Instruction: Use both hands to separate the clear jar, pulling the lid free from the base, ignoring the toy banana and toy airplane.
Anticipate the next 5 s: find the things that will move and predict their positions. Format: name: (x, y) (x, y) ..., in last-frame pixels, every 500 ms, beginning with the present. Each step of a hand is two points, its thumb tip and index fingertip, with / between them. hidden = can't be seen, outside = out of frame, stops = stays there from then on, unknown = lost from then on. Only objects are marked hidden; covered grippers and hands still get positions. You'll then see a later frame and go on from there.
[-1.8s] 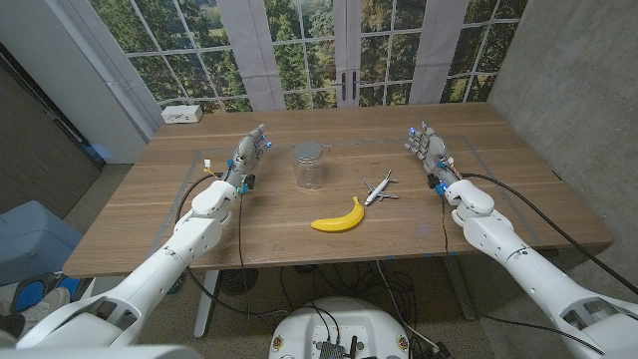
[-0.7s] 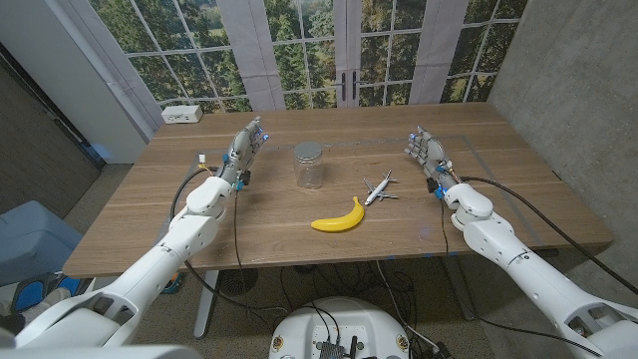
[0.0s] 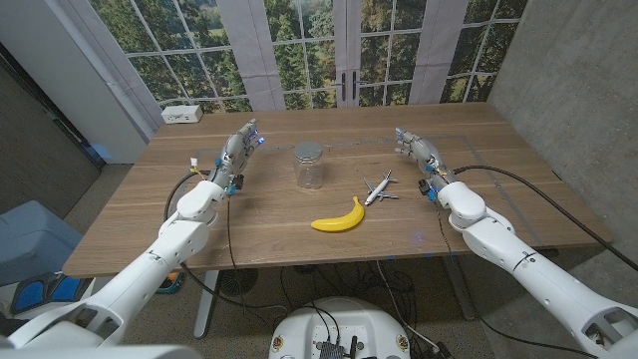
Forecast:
right robot hand: (398, 135)/(397, 129) (385, 135)/(387, 129) (372, 136)/(377, 129) (361, 141)/(368, 132) (351, 147)/(360, 135) (344, 152)/(353, 138) (338, 157)/(348, 141) (333, 163)/(344, 146) (328, 169)/(341, 151) (323, 173)/(336, 151) (318, 175)/(331, 149)

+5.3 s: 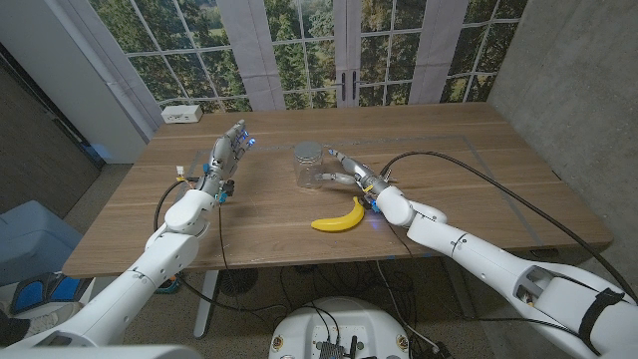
left robot hand: (253, 142)/(243, 121) (253, 141)/(243, 120) (253, 141)/(243, 120) (253, 141)/(243, 120) (252, 141)/(242, 121) (251, 142)/(241, 122) (253, 141)/(243, 120) (254, 139)/(245, 118) (261, 138)/(252, 116) (270, 138)/(262, 115) (279, 137)/(271, 113)
right robot hand: (315, 177)/(328, 149) (310, 176)/(325, 149) (306, 175)/(321, 150) (302, 175)/(318, 151) (298, 175)/(314, 152) (295, 175)/(310, 153) (297, 173)/(312, 153) (300, 172)/(316, 152) (302, 171)/(319, 151) (303, 171)/(321, 149) (304, 171)/(324, 147)

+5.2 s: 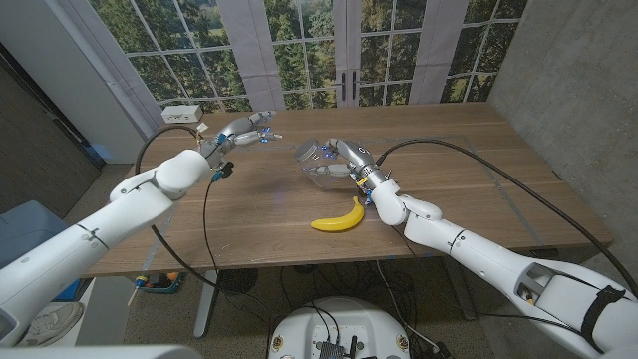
clear jar base: (319, 167) (318, 166) (318, 165) (319, 165) (322, 163) (324, 161) (324, 159) (326, 155) (331, 151) (334, 149) (337, 149)
left robot hand: (282, 137)/(275, 113) (294, 142)/(288, 118) (301, 147)/(297, 123) (303, 154)/(304, 128) (301, 158)/(309, 137) (300, 162)/(308, 140) (301, 162)/(311, 138) (303, 159)/(314, 135) (306, 153)/(315, 133) (304, 142)/(310, 131) (308, 137)/(308, 127)
right robot hand: (305, 171)/(325, 147) (307, 170)/(324, 145) (306, 170)/(323, 145) (306, 172)/(322, 145) (310, 171)/(321, 145) (310, 169)/(322, 143) (310, 168)/(322, 141) (310, 165)/(324, 136) (314, 159)/(330, 131) (317, 156)/(335, 129) (321, 156)/(339, 129)

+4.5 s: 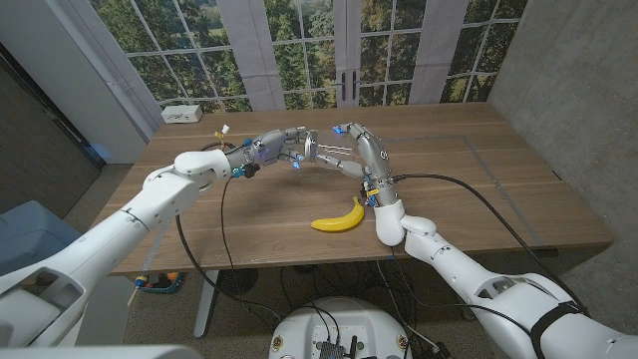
clear jar base: (334, 149) (337, 149) (339, 144) (339, 142) (340, 140) (341, 139) (341, 138) (344, 137) stops
silver jar lid: (311, 146) (314, 147) (316, 139) (317, 138) (316, 137) (317, 136) (317, 135) (319, 135) (320, 136) (320, 138) (320, 132)
left robot hand: (304, 142)/(310, 131) (308, 137)/(308, 127) (307, 142)/(306, 118) (310, 144)/(309, 114) (314, 146)/(315, 114) (315, 149)/(321, 120) (316, 148)/(321, 119) (317, 144)/(322, 120) (318, 139)/(321, 126) (318, 135)/(319, 136) (314, 142)/(321, 147)
right robot hand: (317, 156)/(335, 129) (321, 156)/(339, 129) (323, 150)/(341, 124) (323, 148)/(340, 122) (324, 146)/(340, 121) (325, 146)/(341, 120) (325, 145)/(342, 118) (327, 143)/(345, 116) (328, 143)/(346, 116) (330, 144)/(346, 117) (334, 134)/(348, 113)

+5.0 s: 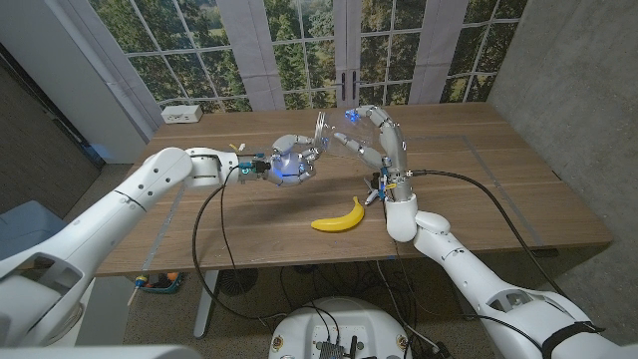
clear jar base: (347, 135) (347, 136) (348, 136) (349, 136) (350, 136) (350, 138) (349, 141) (346, 143) (340, 149) (334, 158) (330, 167)
silver jar lid: (320, 132) (319, 154) (300, 201) (276, 226) (265, 228) stops
left robot hand: (314, 142)/(321, 147) (310, 148)/(324, 163) (301, 124)/(296, 117) (299, 110)/(285, 89) (301, 108)/(285, 81) (299, 107)/(284, 79) (296, 107)/(281, 78) (290, 108)/(278, 79) (288, 109)/(276, 82) stops
right robot hand: (334, 134)/(348, 113) (335, 137)/(350, 117) (337, 136)/(351, 116) (338, 134)/(352, 115) (339, 133)/(353, 115) (339, 133)/(353, 117) (339, 134)/(352, 120) (335, 133)/(348, 122) (328, 139)/(340, 128) (324, 149)/(333, 138) (317, 157)/(327, 147)

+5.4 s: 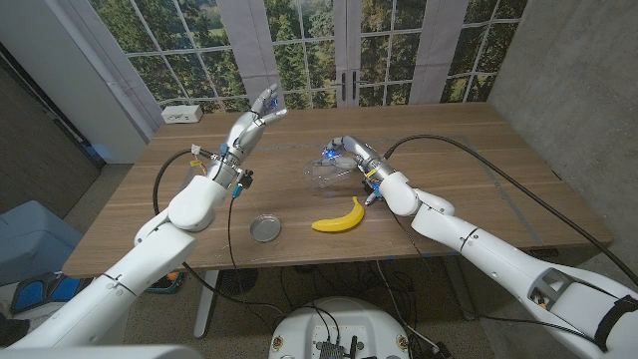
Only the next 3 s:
right robot hand: (315, 164)/(324, 152) (313, 165)/(323, 150) (311, 167)/(321, 149) (312, 160)/(320, 142) (319, 146)/(322, 134) (336, 130)/(330, 124) (346, 124)/(340, 116)

